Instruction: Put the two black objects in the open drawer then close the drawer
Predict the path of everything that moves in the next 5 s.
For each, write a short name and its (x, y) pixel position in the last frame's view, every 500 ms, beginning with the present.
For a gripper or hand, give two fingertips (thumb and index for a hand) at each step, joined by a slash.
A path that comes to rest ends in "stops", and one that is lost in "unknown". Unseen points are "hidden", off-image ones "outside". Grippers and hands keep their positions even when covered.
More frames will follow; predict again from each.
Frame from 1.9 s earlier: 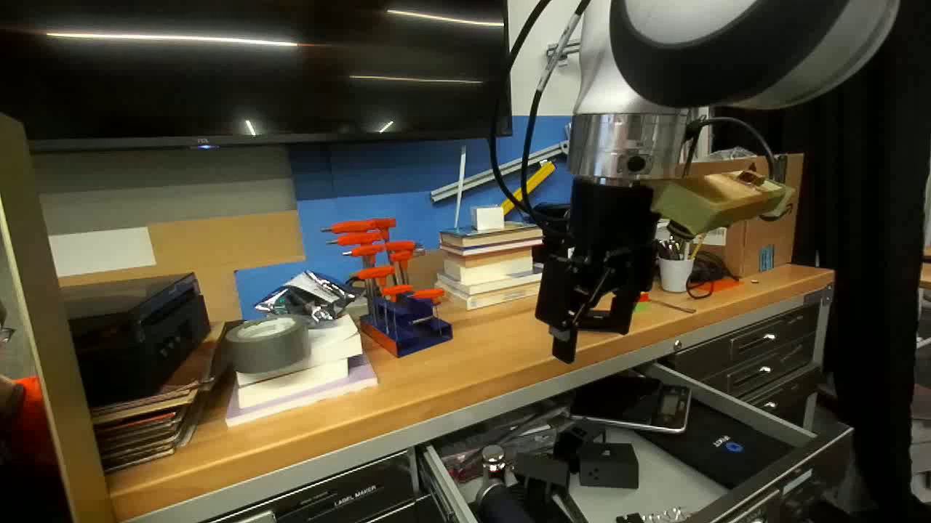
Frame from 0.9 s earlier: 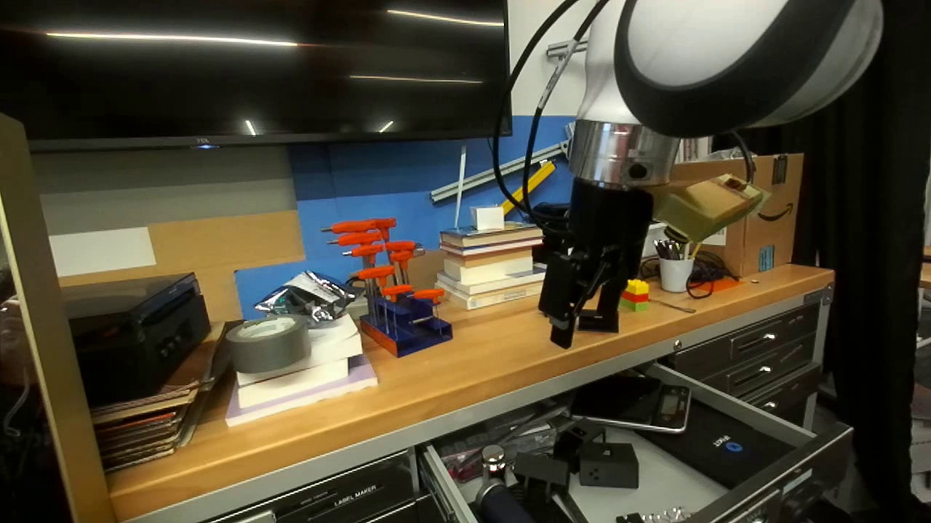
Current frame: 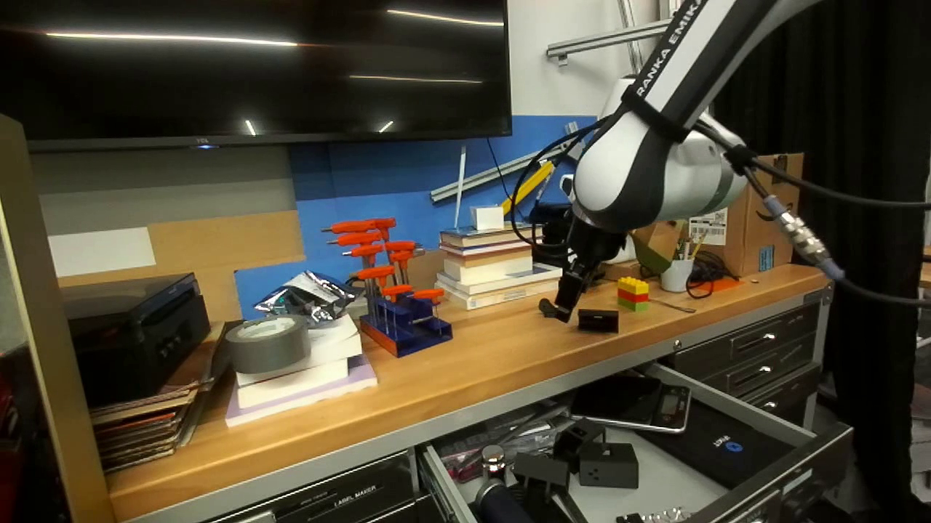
long black bracket: (598, 320) (598, 320) (598, 320) (599, 320) (603, 318) (636, 319) (678, 356) (692, 408) (683, 429) (669, 442) (672, 451)
gripper: (579, 292)/(563, 320) (582, 281)/(568, 307) (605, 290)/(594, 316) (604, 296)/(594, 320) (601, 308)/(597, 319) (633, 310)/(629, 320) (677, 342)/(672, 352) (697, 400)/(688, 412) (694, 434)/(681, 444) (676, 435)/(660, 442) (676, 437)/(660, 446)

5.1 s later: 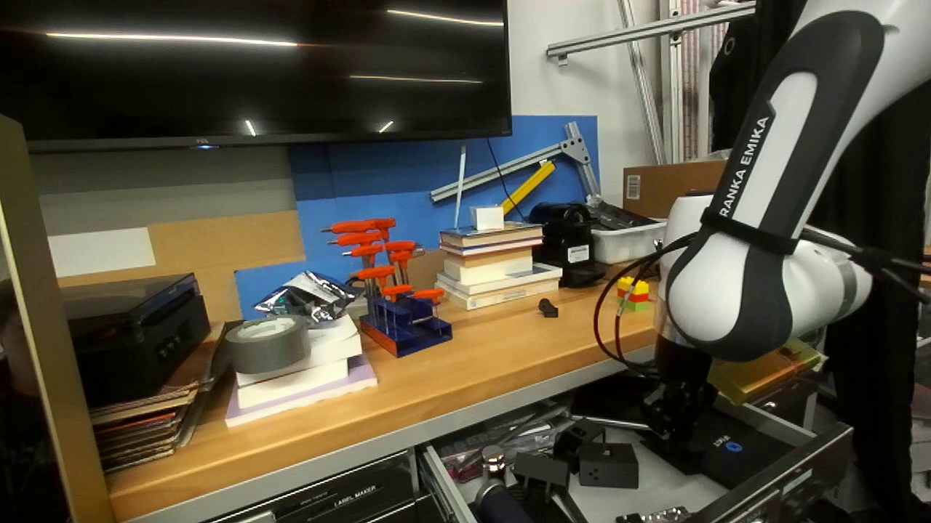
long black bracket: (673, 452) (676, 481) stops
gripper: (679, 438)/(663, 447) (697, 441)/(672, 457) (689, 411)/(648, 434) (638, 322)/(598, 343) (575, 248)/(535, 262) (583, 268)/(540, 278) (569, 296)/(528, 303) (572, 302)/(533, 307) (574, 305)/(536, 310) (564, 307)/(544, 310) (566, 308)/(553, 310)

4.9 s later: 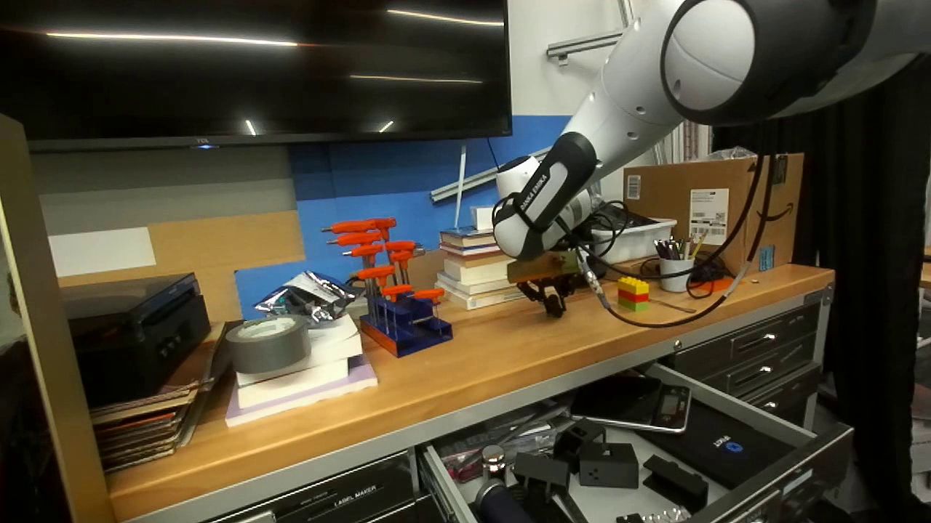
small black plastic piece: (554, 307) (575, 314) (607, 334) (641, 406) (675, 478) (657, 500) (627, 489) (618, 487) (611, 510) stops
human hand: outside outside outside outside (23, 417)/(3, 420) (21, 410)/(3, 413) (29, 413)/(3, 419) (41, 412)/(19, 424) (47, 405)/(33, 420) outside outside
gripper: (564, 308)/(551, 310) (585, 316)/(571, 320) (614, 337)/(598, 342) (667, 393)/(647, 398) (710, 482)/(686, 490) (667, 507)/(644, 517) (629, 488)/(608, 496) (623, 489)/(601, 496) (650, 463)/(602, 481) (694, 407)/(642, 429) (787, 418)/(720, 438)

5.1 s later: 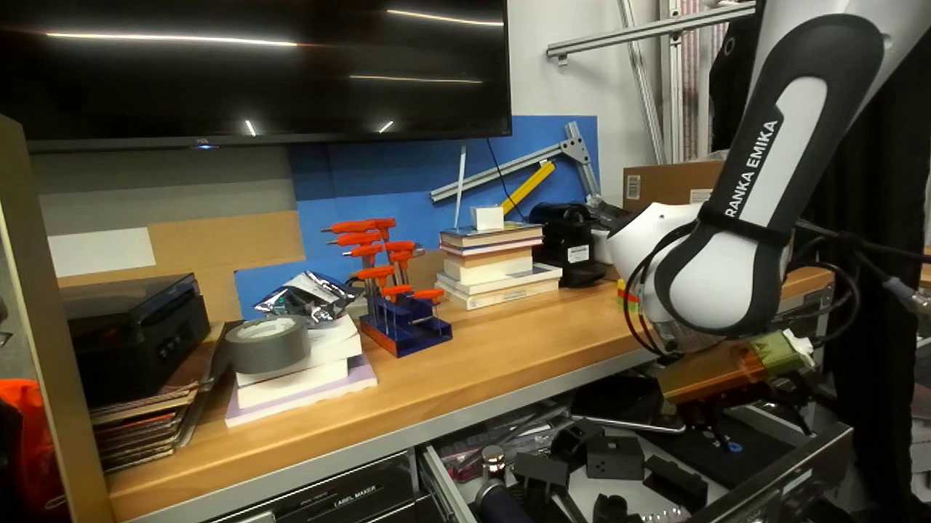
long black bracket: (675, 482) (675, 482) (675, 482) hidden hidden hidden hidden hidden (596, 421) stops
small black plastic piece: (611, 510) (611, 510) (611, 510) (602, 501) (592, 491) (585, 484) hidden hidden (541, 445) stops
black drawer with grey interior: (634, 465) (634, 465) (634, 465) (627, 463) (620, 462) (610, 460) (593, 455) (582, 452) stops
black square box: (615, 458) (615, 458) (615, 458) hidden hidden hidden hidden hidden (553, 411) stops
gripper: (798, 426)/(727, 444) (829, 488)/(738, 483) outside/(705, 507) outside/(673, 512) outside/(616, 506) outside/(568, 490) (571, 520)/(522, 479) (555, 504)/(508, 466) (572, 437)/(518, 414) (659, 357)/(599, 350) (770, 390)/(691, 393)

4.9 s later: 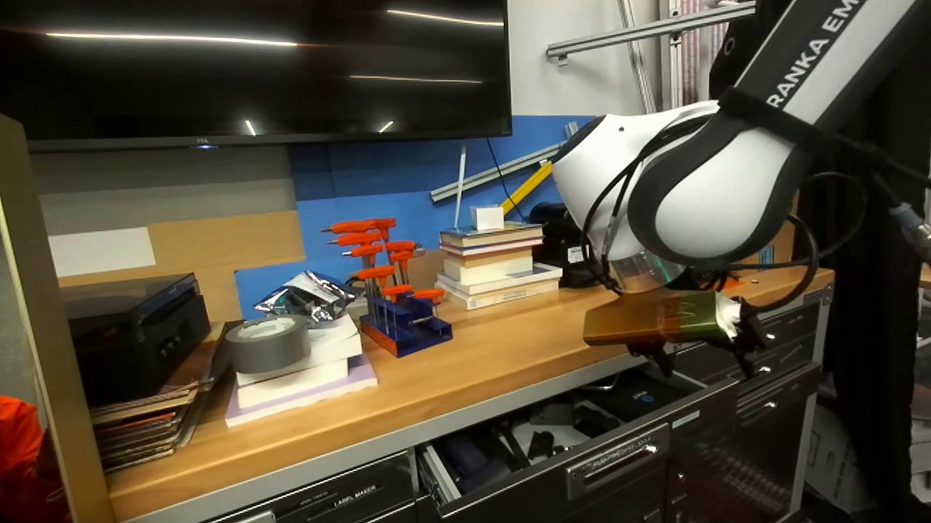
black drawer with grey interior: (577, 450) (577, 450) (577, 450) (576, 449) (567, 446) (557, 442) (551, 439) (545, 436) stops
gripper: (744, 368)/(671, 371) (820, 451)/(731, 455) outside outside outside outside/(523, 519) outside/(480, 512) outside/(483, 512) (634, 507)/(574, 506) (723, 421)/(659, 442) (784, 318)/(724, 347)

